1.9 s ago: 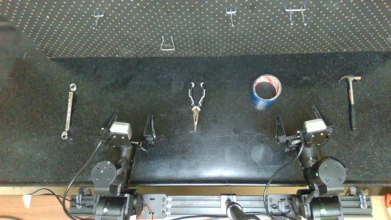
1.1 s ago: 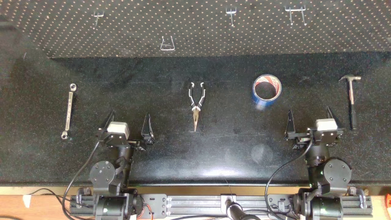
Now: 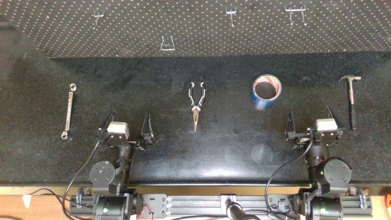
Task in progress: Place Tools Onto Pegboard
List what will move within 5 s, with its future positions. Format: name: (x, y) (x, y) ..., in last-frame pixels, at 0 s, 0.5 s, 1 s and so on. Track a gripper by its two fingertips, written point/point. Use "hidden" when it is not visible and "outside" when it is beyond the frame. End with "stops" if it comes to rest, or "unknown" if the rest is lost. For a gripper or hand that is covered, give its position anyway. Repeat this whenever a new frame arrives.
silver wrench: (69, 112) (69, 112) (69, 112) (69, 112) (69, 112) (69, 112) (69, 112) (70, 112) (69, 106) (66, 81) (98, 55)
left gripper: (113, 110)/(148, 111) (113, 110)/(148, 111) (113, 110)/(148, 111) (113, 110)/(148, 111) (79, 115)/(117, 117) (23, 127)/(56, 114) (53, 109)/(86, 110) (61, 111)/(85, 112) (66, 107)/(72, 107) (63, 83)/(69, 83) (93, 60)/(102, 60)

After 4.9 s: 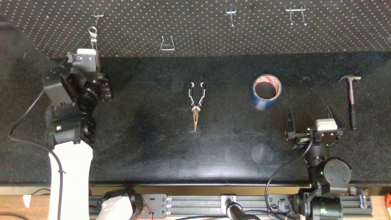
silver wrench: (97, 56) (103, 48) (110, 39) (109, 37) stops
left gripper: (94, 60)/(100, 60) (89, 62)/(109, 61) (85, 63)/(117, 62) (133, 82)/(167, 83) (182, 100)/(214, 103) (181, 97)/(210, 98) (184, 97)/(212, 97) (184, 97)/(213, 97) (187, 97)/(207, 97) (189, 97)/(201, 97) (186, 90)/(197, 90)

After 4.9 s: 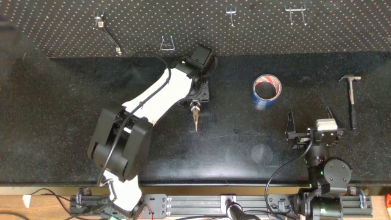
needle-nose pliers: (195, 105) hidden hidden hidden hidden (166, 42) stops
blue tape roll: (266, 90) (266, 90) (266, 90) (266, 90) (266, 90) (266, 90) (266, 90) (266, 90) (262, 84) (252, 67) (241, 49)
left gripper: (189, 97)/(200, 97) (173, 64)/(184, 64) (156, 32)/(167, 32) (157, 35)/(172, 34) (139, 50)/(173, 47) (102, 100)/(137, 95) (100, 114)/(134, 108) stops
right gripper: (290, 109)/(327, 106) (290, 109)/(327, 106) (290, 109)/(327, 106) (290, 109)/(327, 106) (290, 109)/(327, 106) (290, 109)/(327, 106) (290, 106)/(327, 104) (270, 98)/(304, 96) (243, 91)/(261, 88) (238, 75)/(244, 72) (226, 58)/(232, 56)

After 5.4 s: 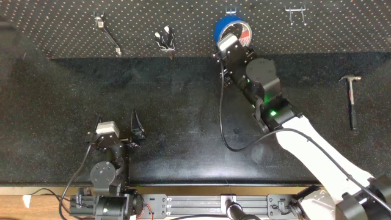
blue tape roll: (233, 34) (232, 29) (231, 24) stops
small claw hammer: (351, 100) (351, 100) (351, 100) (351, 100) (351, 100) (355, 95) (348, 62) (301, 33) (294, 26) stops
right gripper: (217, 45)/(223, 42) (248, 75)/(267, 73) (279, 104)/(311, 103) (311, 114)/(343, 114) (338, 117)/(365, 118) (343, 111)/(364, 112) (344, 80)/(350, 80) (303, 61)/(317, 58) (294, 73)/(319, 67) (275, 109)/(310, 102) (272, 114)/(307, 105)

